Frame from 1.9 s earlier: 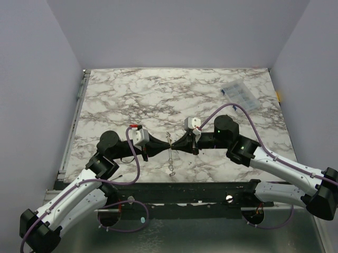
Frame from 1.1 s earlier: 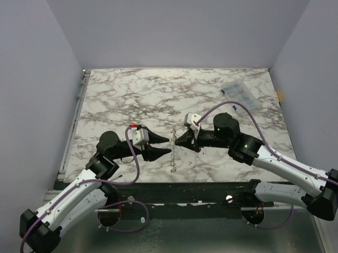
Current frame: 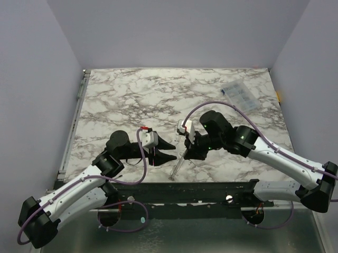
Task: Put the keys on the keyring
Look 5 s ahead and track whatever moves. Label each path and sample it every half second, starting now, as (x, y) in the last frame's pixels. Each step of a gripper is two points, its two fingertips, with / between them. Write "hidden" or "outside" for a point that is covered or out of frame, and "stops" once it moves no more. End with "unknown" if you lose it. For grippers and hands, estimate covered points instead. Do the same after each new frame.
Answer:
large metal keyring with small rings: (179, 160) (176, 163) (174, 165) (171, 161) (170, 159) (170, 158) (169, 157) (168, 153) stops
key with green tag: hidden hidden hidden (178, 159) (176, 157) (175, 155) (174, 152) (173, 150) (172, 150) (170, 150) (169, 150)
robot's left gripper: (176, 148)/(177, 157) (178, 152)/(179, 158) (179, 158)/(179, 158) (177, 156)/(177, 156) (175, 154)/(175, 154) (174, 153)/(174, 153) (172, 151)/(172, 151) (170, 148)/(170, 148) (169, 147)/(169, 147) stops
robot's right gripper: (184, 157)/(185, 156) (182, 160)/(182, 160) (180, 160)/(180, 160) (179, 162)/(180, 154) (177, 159)/(178, 150) (174, 156)/(175, 150) (175, 155)/(175, 152) (172, 154)/(172, 154) (171, 155)/(171, 155) (170, 160)/(171, 154) (172, 156)/(174, 143)

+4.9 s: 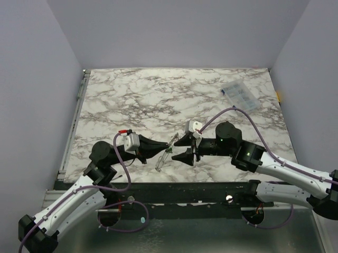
robot's right gripper: (172, 158)/(174, 145) (170, 153)/(172, 142) (169, 147)/(170, 142) (171, 144)/(171, 144) (171, 143)/(171, 143) (172, 149)/(174, 143) (172, 150)/(174, 141) (169, 152)/(170, 144) (168, 152)/(169, 148) (168, 150)/(168, 149) (168, 149)/(168, 148)

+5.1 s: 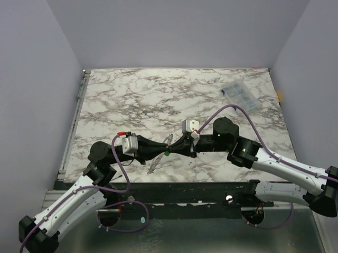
large metal keyring with small rings: (161, 154) (164, 155) (171, 157) (176, 159) (178, 160) (176, 160) (174, 160) (173, 159) (174, 160) stops
key with green tag: (167, 153) (170, 152) (173, 152) (178, 154) (180, 155) (180, 156) (179, 157) (178, 152) (176, 152) (173, 153) (173, 157)
robot's left gripper: (169, 146)/(169, 148) (169, 145)/(170, 149) (168, 142)/(170, 154) (171, 139)/(173, 152) (175, 146)/(176, 155) (178, 148)/(178, 156) (178, 151)/(178, 151) (175, 150)/(175, 150) stops
robot's right gripper: (168, 149)/(168, 149) (170, 149)/(170, 148) (173, 149)/(173, 148) (177, 150)/(177, 149) (180, 153)/(180, 152) (179, 152)/(179, 152) (178, 153)/(178, 152) (178, 155)/(178, 149) (176, 154)/(177, 148) (176, 152)/(177, 143) (176, 150)/(176, 143)

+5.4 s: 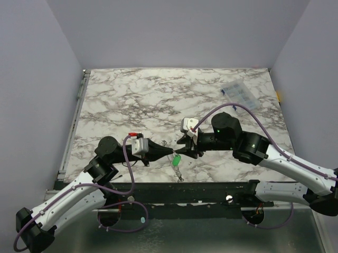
large metal keyring with small rings: (173, 161) (173, 161) (172, 159) (171, 159) (171, 158) (170, 157) (170, 158) (169, 159) (172, 159) (180, 159) (183, 161)
robot's left gripper: (173, 151)/(173, 151) (173, 151)/(173, 151) (172, 150)/(172, 150) (172, 149)/(172, 149) (172, 149)/(172, 149) (172, 149)/(172, 149) (172, 148)/(172, 148) (172, 149)/(172, 149) (171, 145)/(172, 153) (173, 141)/(175, 151) (179, 143)/(180, 154)
robot's right gripper: (176, 152)/(177, 143) (174, 154)/(175, 146) (175, 150)/(176, 141) (178, 151)/(180, 141) (173, 157)/(174, 147) (172, 154)/(172, 151) (171, 155)/(171, 149) (171, 151)/(171, 151) (174, 152)/(174, 152) (184, 150)/(184, 150) (187, 154)/(187, 153)

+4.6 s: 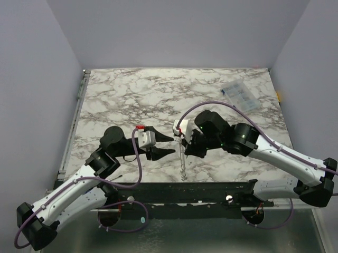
large metal keyring with small rings: (182, 159) (183, 162) (183, 161) (182, 161) (183, 163) (184, 159) (181, 156) (178, 153) (178, 152) stops
key with green tag: hidden hidden hidden hidden hidden hidden (184, 149) (182, 148) (181, 146) (180, 144) (179, 143)
robot's left gripper: (174, 140)/(176, 150) (180, 144)/(181, 155) (185, 149)/(185, 156) (187, 151)/(187, 154) (188, 152)/(188, 152) (186, 149)/(186, 149) (181, 145)/(181, 145) (179, 142)/(179, 142) stops
robot's right gripper: (185, 152)/(185, 152) (187, 154)/(187, 153) (187, 154)/(187, 154) (187, 154)/(187, 154) (189, 154)/(189, 154) (187, 150)/(187, 150) (182, 152)/(184, 144) (182, 153)/(184, 145) (181, 147)/(183, 141) (179, 144)/(180, 141) (179, 143)/(180, 142)

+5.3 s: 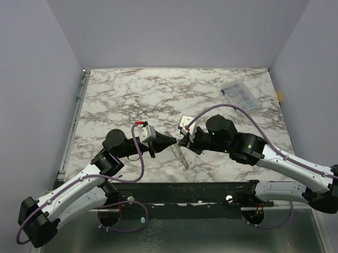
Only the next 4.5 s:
large metal keyring with small rings: (177, 150) (175, 151) (174, 151) (173, 150) (165, 142) (167, 141) (169, 141) (171, 142) (174, 143) (176, 145)
robot's left gripper: (177, 140)/(177, 140) (176, 140)/(176, 140) (176, 140)/(176, 140) (175, 138)/(175, 138) (168, 129)/(168, 129) (167, 127)/(167, 127) (169, 128)/(169, 128) (170, 130)/(170, 130) (171, 131)/(171, 131) (172, 132)/(173, 136)
robot's right gripper: (179, 143)/(179, 142) (178, 143)/(178, 143) (177, 143)/(177, 143) (175, 141)/(175, 141) (166, 133)/(166, 133) (168, 131)/(168, 131) (171, 132)/(171, 131) (172, 131)/(172, 131) (174, 132)/(174, 131) (176, 133)/(176, 132)

